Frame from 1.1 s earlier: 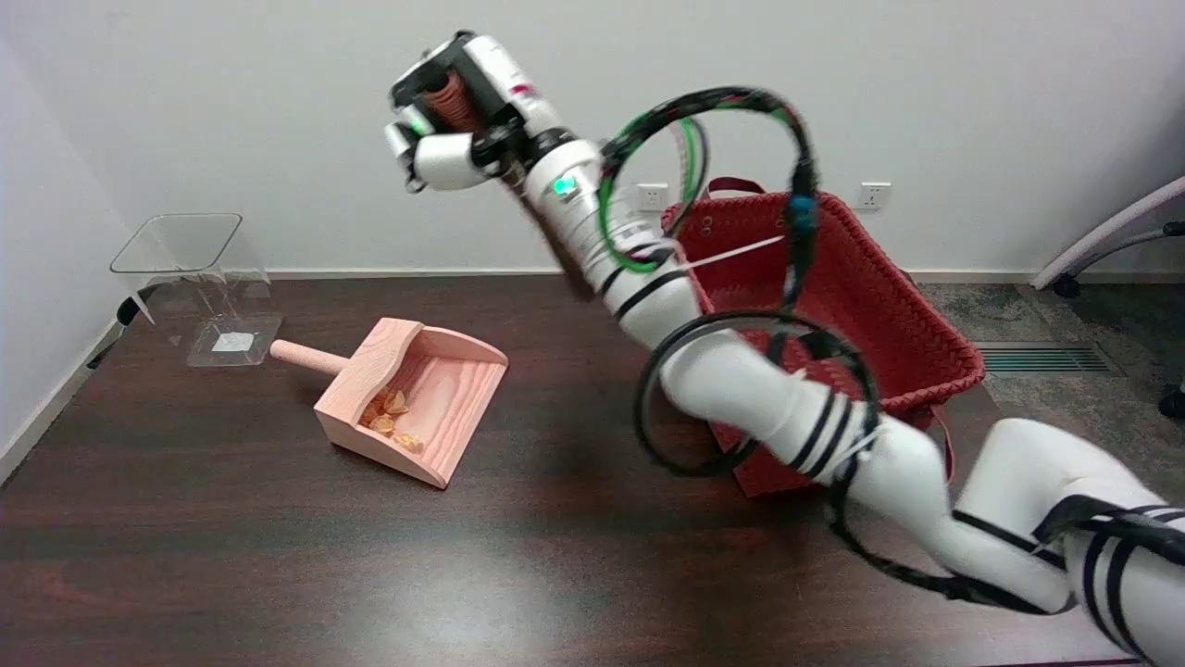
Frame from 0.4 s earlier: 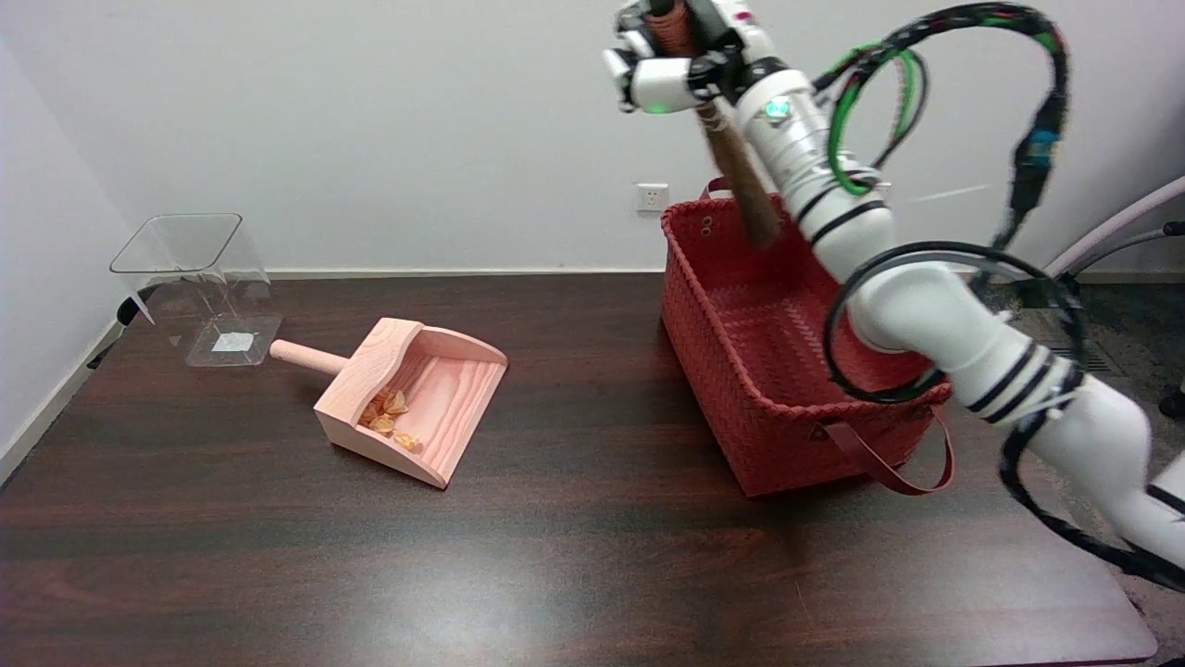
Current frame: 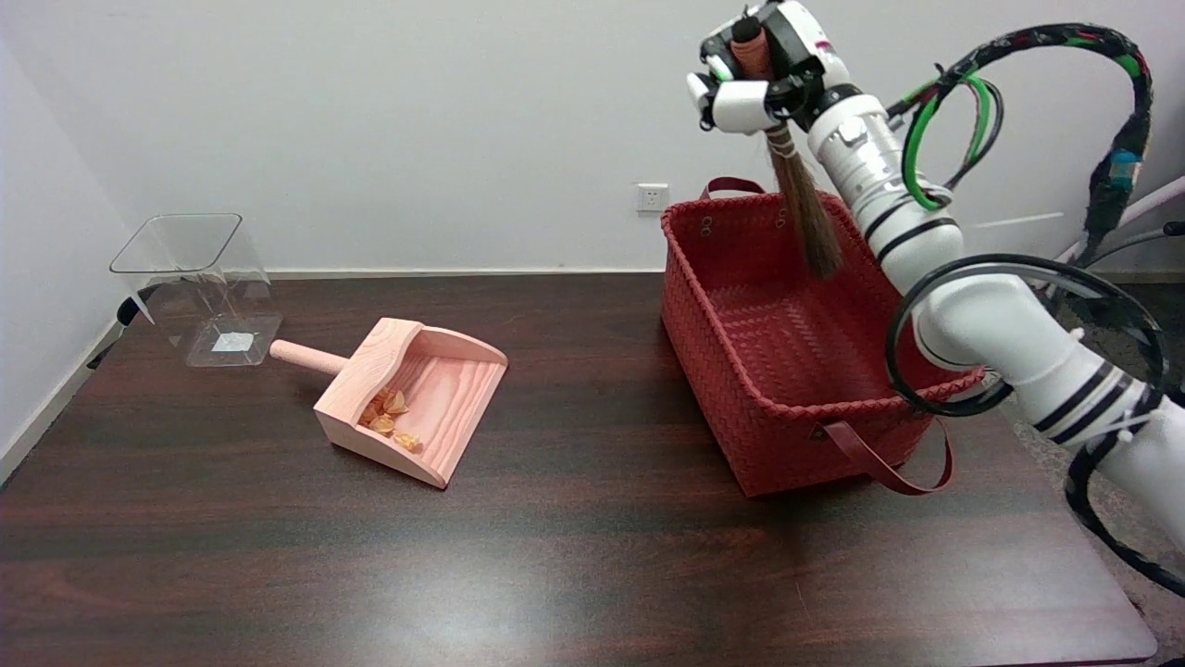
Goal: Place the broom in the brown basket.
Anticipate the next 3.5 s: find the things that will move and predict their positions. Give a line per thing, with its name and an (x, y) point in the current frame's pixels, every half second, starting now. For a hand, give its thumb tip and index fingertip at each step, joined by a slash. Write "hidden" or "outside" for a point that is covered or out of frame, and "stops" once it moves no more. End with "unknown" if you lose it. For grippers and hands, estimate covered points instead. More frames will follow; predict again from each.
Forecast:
small straw broom with pink handle: (785, 152) (800, 198) (765, 248) (742, 280) (731, 299) (730, 312) stops
white five-fingered robot hand: (693, 80)/(724, 76) (711, 128)/(741, 126) (676, 180)/(705, 178) (654, 213)/(684, 210) (637, 242)/(667, 222) (623, 273)/(646, 183) (655, 255)/(672, 133) (692, 184)/(739, 48)

